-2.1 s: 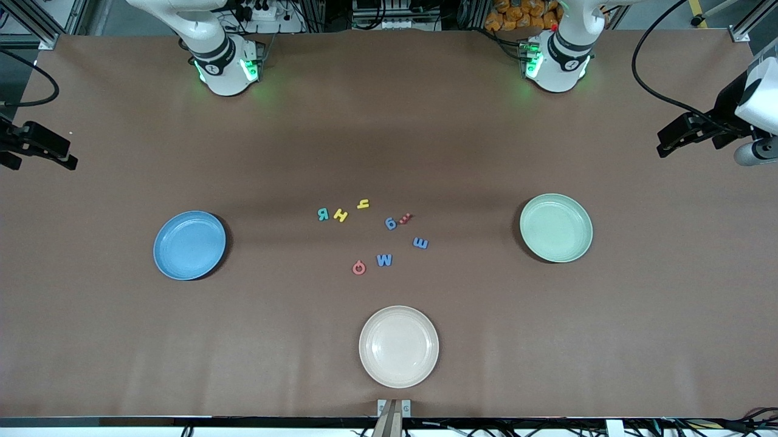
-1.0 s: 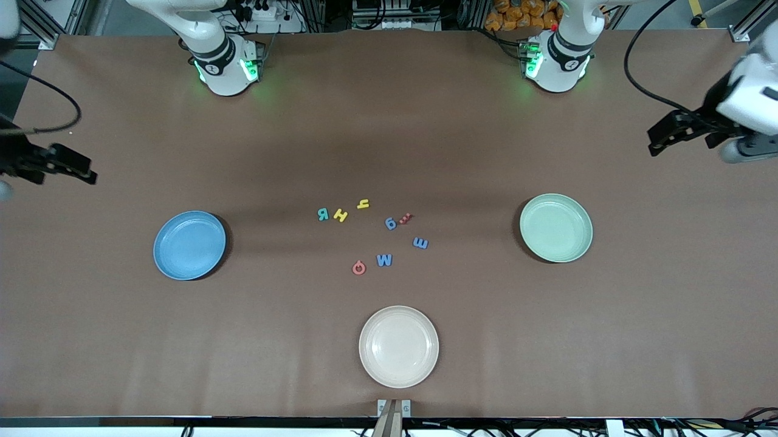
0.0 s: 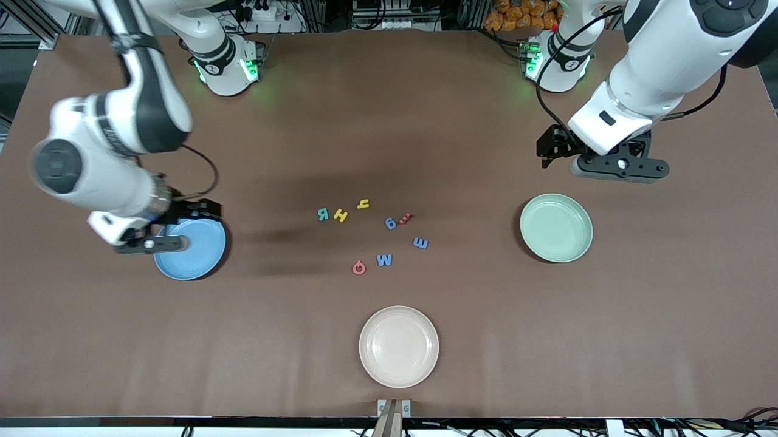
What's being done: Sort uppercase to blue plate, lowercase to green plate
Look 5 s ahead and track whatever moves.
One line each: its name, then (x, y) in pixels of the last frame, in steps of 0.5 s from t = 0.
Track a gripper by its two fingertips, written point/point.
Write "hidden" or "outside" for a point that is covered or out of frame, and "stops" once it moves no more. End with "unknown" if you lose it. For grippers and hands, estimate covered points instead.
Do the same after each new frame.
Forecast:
teal letter R: (323, 214) (323, 214) (323, 214) (323, 214) (323, 214) (323, 214) (323, 214) hidden hidden hidden (198, 238)
robot's left gripper: (544, 165)/(592, 169) (535, 157)/(582, 166) (525, 154)/(573, 163) (500, 195)/(542, 198) (458, 236)/(492, 224) (437, 247)/(468, 234) (428, 248)/(457, 236) (411, 240)/(442, 231) (409, 236)/(440, 232) (410, 247)/(441, 244) (406, 248)/(437, 244)
robot's right gripper: (182, 220)/(220, 218) (244, 220)/(278, 216) (279, 225)/(310, 219) (295, 220)/(326, 215) (300, 218)/(331, 213) (303, 215)/(333, 211) (315, 216)/(325, 214) (305, 221)/(314, 221) (242, 240)/(251, 241) (196, 236)/(206, 237) (172, 228)/(196, 231)

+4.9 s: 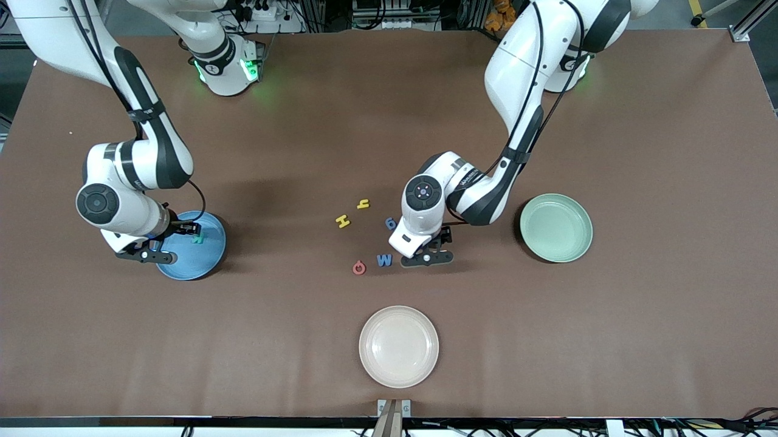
robot's left gripper: (406, 248)/(437, 244) (404, 248)/(434, 244) (406, 248)/(431, 245) (409, 248)/(427, 246) (410, 248)/(426, 246) (417, 249)/(431, 247) (427, 248)/(441, 246) (472, 234)/(487, 234) (514, 219)/(529, 218) (522, 211)/(537, 212) (527, 214)/(551, 216)
robot's right gripper: (175, 229)/(194, 231) (166, 225)/(199, 229) (167, 223)/(200, 228) (167, 222)/(200, 227) (167, 222)/(200, 227) (178, 223)/(211, 227) (211, 225)/(245, 228) (264, 240)/(296, 246) (301, 266)/(334, 272) (335, 265)/(368, 268) (341, 262)/(372, 264)

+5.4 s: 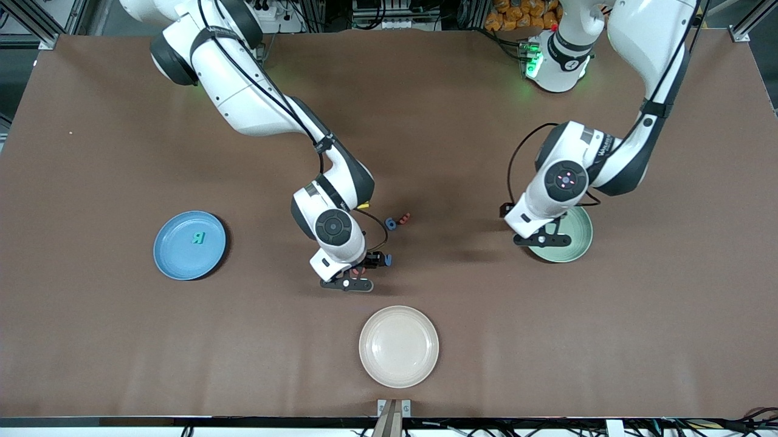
red letter Q: (359, 267) (359, 267) hidden hidden hidden hidden (194, 258) stops
robot's left gripper: (511, 217)/(545, 217) (489, 222)/(523, 216) (481, 228)/(513, 217) (437, 228)/(469, 216) (419, 237)/(452, 233) (394, 226)/(426, 229) (391, 219)/(415, 222) (395, 217)/(414, 220) (400, 214)/(415, 216) stops
robot's right gripper: (343, 262)/(374, 264) (345, 265)/(369, 266) (345, 271)/(358, 272) (296, 280)/(309, 283) (251, 282)/(264, 284) (194, 265)/(208, 264) (176, 253)/(198, 251) (167, 252)/(202, 249) stops

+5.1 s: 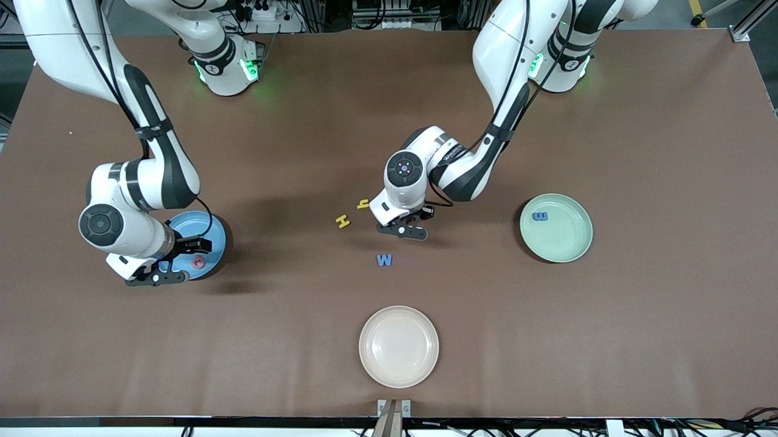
robot's left gripper: (402, 216)/(414, 218) (399, 218)/(411, 220) (400, 218)/(405, 219) (403, 220)/(407, 221) (440, 209)/(444, 210) (499, 187)/(502, 188) (528, 192)/(532, 193) (575, 205)/(579, 205) (566, 206)/(581, 209) (545, 205)/(579, 207) (514, 212)/(547, 209)
robot's right gripper: (171, 253)/(205, 250) (174, 256)/(208, 253) (181, 263)/(216, 259) (198, 272)/(233, 268) (240, 278)/(275, 273) (324, 269)/(357, 265) (359, 260)/(391, 258) (365, 257)/(396, 255) (363, 259)/(394, 257) (368, 258)/(392, 258) (373, 259)/(387, 259)

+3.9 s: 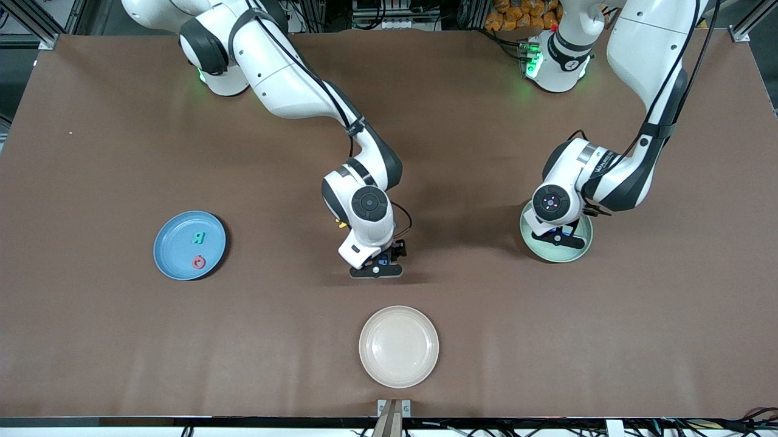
blue letter W: (384, 260) hidden hidden hidden hidden hidden (196, 249) stops
robot's left gripper: (569, 207)/(579, 208) (550, 205)/(583, 209) (520, 208)/(555, 207) (490, 222)/(521, 213) (451, 227)/(479, 213) (410, 229)/(437, 215) (394, 230)/(425, 220) (383, 230)/(414, 224) (386, 234)/(412, 229) (380, 225)/(403, 222) (383, 226)/(401, 224)
robot's right gripper: (363, 259)/(394, 257) (365, 258)/(393, 257) (374, 258)/(388, 259) (351, 267)/(365, 268) (270, 265)/(285, 265) (195, 241)/(210, 241) (167, 236)/(196, 236) (165, 239)/(200, 239) stops

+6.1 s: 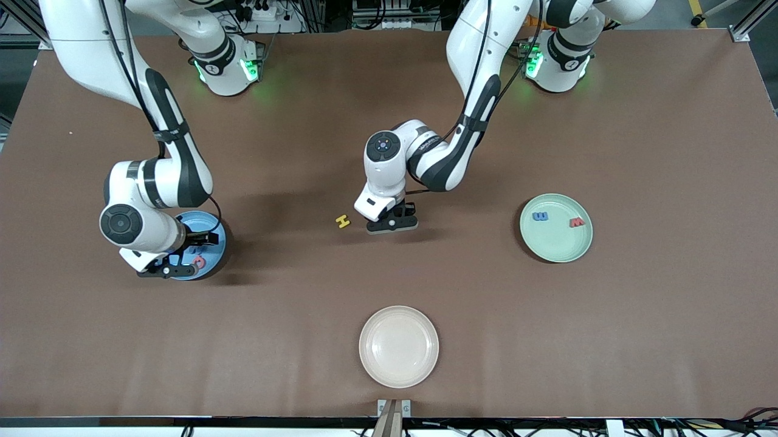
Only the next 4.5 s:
robot's left gripper: (385, 227)/(395, 226) (386, 227)/(395, 226) (395, 229)/(404, 227) (421, 221)/(431, 220) (489, 205)/(499, 205) (535, 206)/(546, 207) (559, 211)/(571, 213) (543, 211)/(574, 213) (496, 206)/(527, 203) (481, 206)/(509, 196)
robot's right gripper: (177, 242)/(211, 241) (186, 242)/(219, 242) (211, 240)/(243, 244) (248, 238)/(279, 248) (296, 227)/(320, 247) (320, 225)/(336, 251) (334, 216)/(346, 242) (336, 210)/(349, 236) stops

